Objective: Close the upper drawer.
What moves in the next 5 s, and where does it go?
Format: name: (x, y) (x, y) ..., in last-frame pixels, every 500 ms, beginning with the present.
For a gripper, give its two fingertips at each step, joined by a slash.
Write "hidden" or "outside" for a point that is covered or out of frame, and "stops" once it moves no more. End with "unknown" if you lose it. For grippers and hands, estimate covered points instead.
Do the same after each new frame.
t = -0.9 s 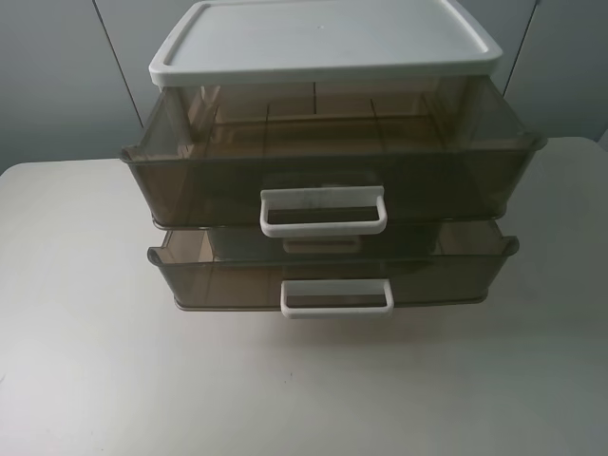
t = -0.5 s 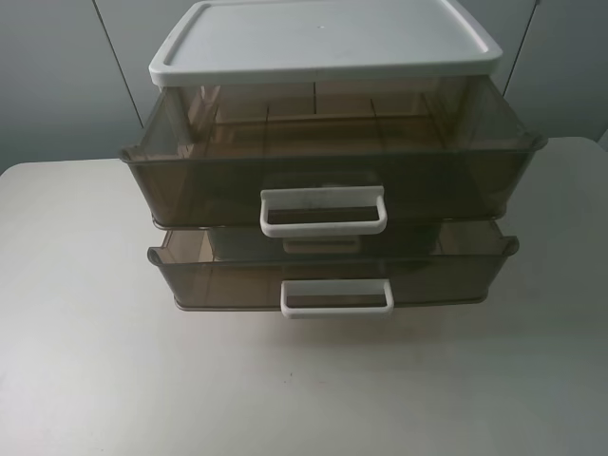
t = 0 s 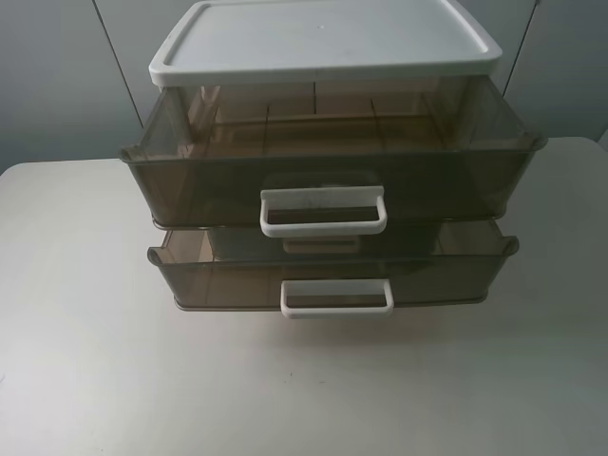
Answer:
translucent brown drawer with white handle: (330, 152) (330, 152) (330, 152) (330, 152) (330, 152) (330, 152) (330, 147) (327, 132) (325, 116) (325, 111) (325, 110)
black robot gripper: outside outside outside (468, 227)/(450, 369) (403, 236)/(385, 371) (339, 245)/(320, 372) (307, 244)/(289, 360) (296, 202)/(279, 311) (298, 168)/(281, 263) (295, 148)/(280, 244) (300, 133)/(283, 236)

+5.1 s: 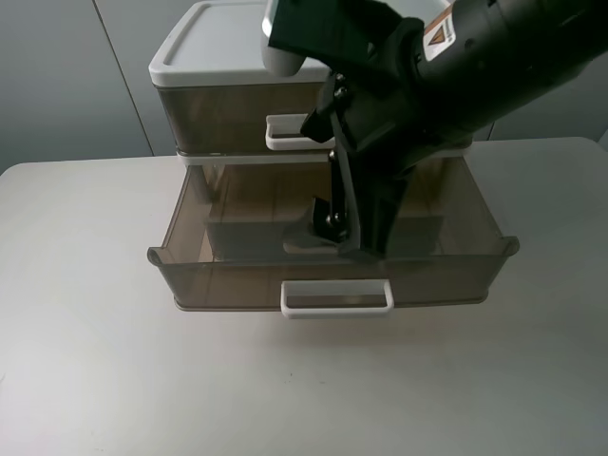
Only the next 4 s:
black robot gripper: (301, 131)/(284, 235) (478, 175)/(461, 324) outside outside outside outside outside outside outside

